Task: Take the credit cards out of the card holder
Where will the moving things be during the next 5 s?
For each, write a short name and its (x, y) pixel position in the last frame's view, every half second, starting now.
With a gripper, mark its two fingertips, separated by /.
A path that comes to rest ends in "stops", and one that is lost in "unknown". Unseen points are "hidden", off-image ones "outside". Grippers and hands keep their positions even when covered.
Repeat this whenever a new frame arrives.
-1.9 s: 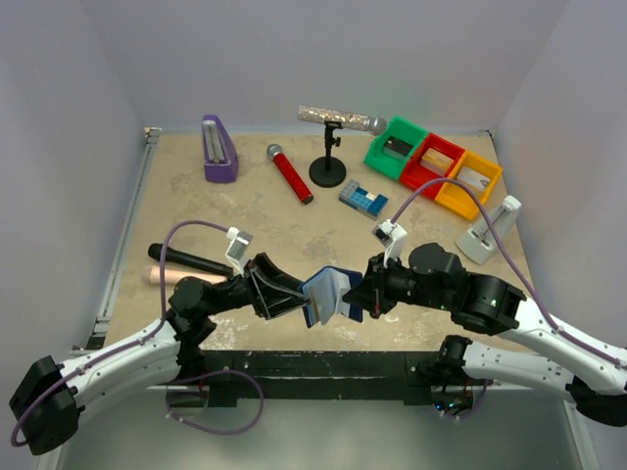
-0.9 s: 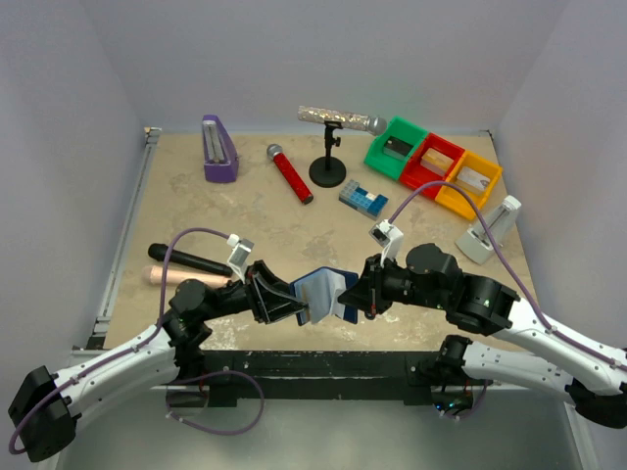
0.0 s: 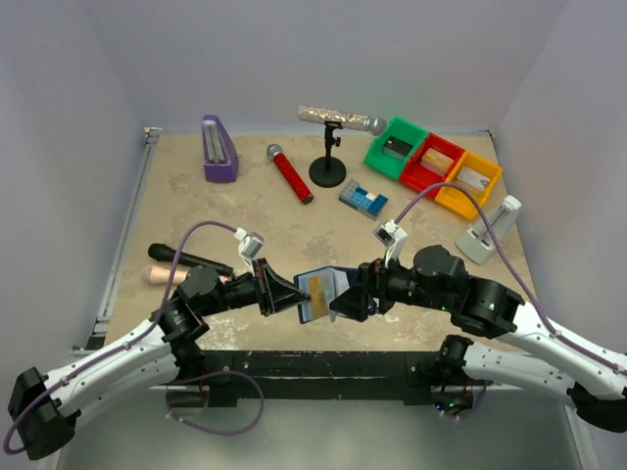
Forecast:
robot's left gripper: (310, 295)/(310, 295) (310, 293)/(310, 293) (307, 296)/(307, 296) (303, 303)/(303, 303) (305, 306)/(306, 306) (307, 298)/(308, 298) (310, 297)/(310, 297) (304, 295)/(309, 294) (289, 285)/(296, 284) (306, 301)/(311, 302) (310, 308)/(314, 308)
robot's right gripper: (331, 304)/(351, 290) (320, 293)/(346, 279) (338, 292)/(343, 290) (353, 296)/(363, 293) (335, 297)/(337, 296) (322, 296)/(322, 296) (330, 304)/(330, 304) (331, 305)/(331, 305) (334, 304)/(334, 304) (335, 302)/(335, 302) (334, 307)/(334, 307)

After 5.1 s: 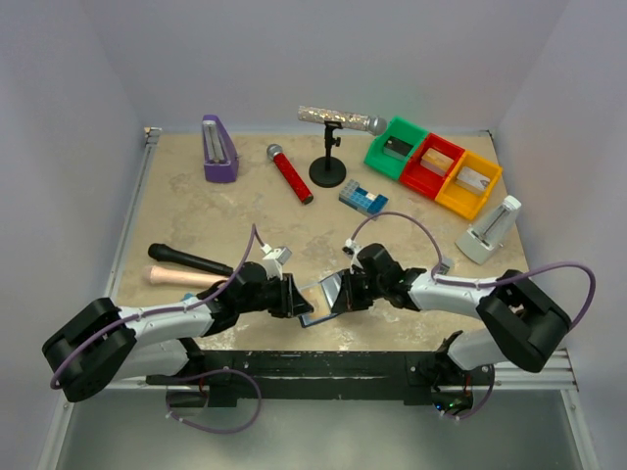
robot's left gripper: (309, 308)/(314, 308) (303, 307)/(308, 308) (299, 307)/(304, 307) (299, 305)/(304, 305) (300, 304)/(304, 304) (298, 304)/(303, 304) stops
robot's right gripper: (333, 310)/(333, 310) (327, 316)/(327, 316) (320, 314)/(320, 314) (318, 304)/(319, 304) (317, 296)/(318, 296) (317, 299)/(323, 299) (316, 297)/(322, 298) stops

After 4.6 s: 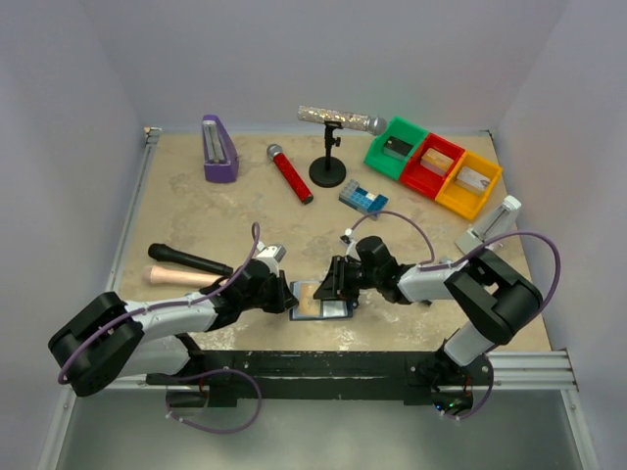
robot's right gripper: (314, 296)/(319, 298) (313, 295)/(318, 297) (312, 292)/(317, 294) (312, 293)/(317, 294) (312, 293)/(317, 294) (313, 295)/(317, 296) (312, 300)/(316, 301) (312, 302)/(317, 303) (311, 305)/(315, 307) (308, 310)/(313, 312) (308, 304)/(314, 306)

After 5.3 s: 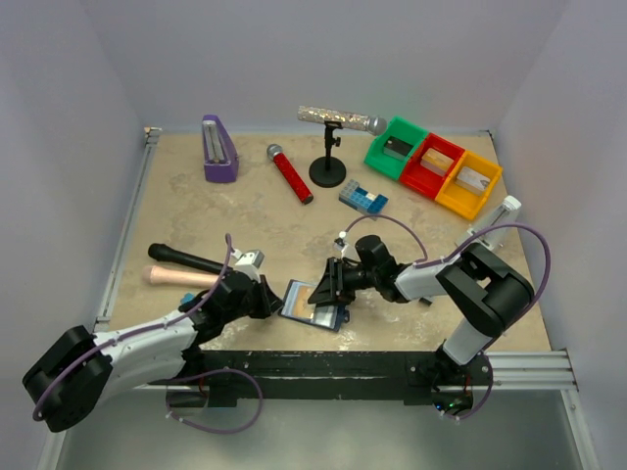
robot's left gripper: (284, 302)/(284, 302) (285, 294)/(287, 294) (286, 299)/(288, 299) (290, 303)/(290, 303) (287, 304)/(287, 304) (283, 300)/(283, 300) (285, 295)/(297, 295) (275, 282)/(295, 280) (293, 297)/(302, 297) (297, 300)/(297, 300) (295, 300)/(295, 300)
robot's right gripper: (308, 302)/(315, 304) (308, 301)/(315, 304) (302, 286)/(310, 289) (316, 301)/(323, 303) (312, 323)/(315, 323) (322, 331)/(323, 330) (332, 321)/(334, 320) (337, 287)/(367, 278) (311, 298)/(325, 296) (310, 296)/(321, 296) (310, 297)/(320, 298)

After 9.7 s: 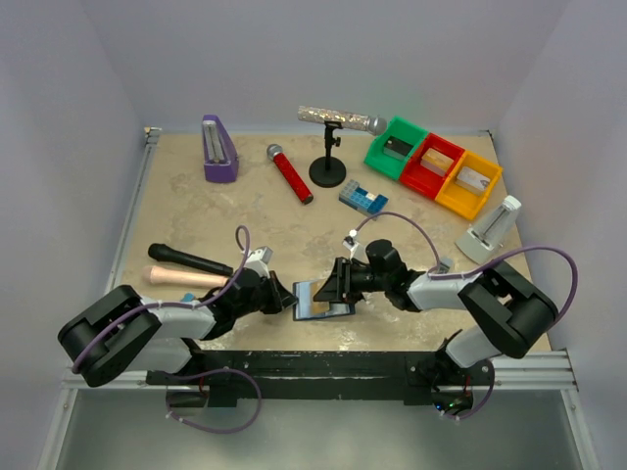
gold credit card: (320, 298) (320, 297) (322, 297) (331, 293) (339, 290) (338, 318) (336, 336) (332, 334) (329, 331) (294, 262) (259, 225)
robot's left gripper: (297, 298)/(297, 298) (293, 299)/(293, 299) (290, 300)/(290, 300) (289, 300)/(289, 300) (285, 284)/(299, 284) (306, 291)/(310, 303) (316, 314)/(315, 324) (319, 322)/(319, 326) (319, 326)/(319, 326) (271, 250)/(271, 250) (249, 219)/(249, 219)
robot's right gripper: (314, 299)/(320, 300) (317, 299)/(321, 300) (322, 301)/(322, 301) (332, 300)/(332, 300) (341, 290)/(341, 290) (341, 335)/(341, 335) (342, 341)/(342, 341) (338, 339)/(338, 339) (337, 343)/(339, 330) (348, 315)/(361, 297) (346, 317)/(358, 302)

